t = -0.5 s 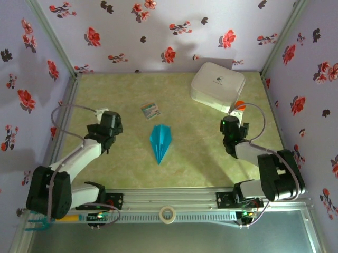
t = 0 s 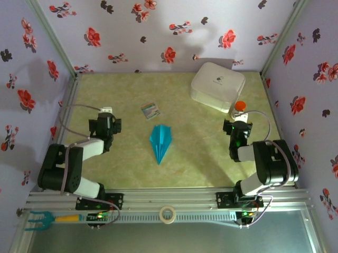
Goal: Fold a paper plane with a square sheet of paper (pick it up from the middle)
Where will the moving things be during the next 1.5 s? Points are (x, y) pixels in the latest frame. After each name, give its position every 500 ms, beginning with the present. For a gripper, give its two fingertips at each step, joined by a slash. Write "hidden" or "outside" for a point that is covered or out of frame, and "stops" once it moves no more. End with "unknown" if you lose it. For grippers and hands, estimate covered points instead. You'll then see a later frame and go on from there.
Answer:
robot's left gripper: (96, 120)/(114, 120) (89, 120)/(107, 118) stops

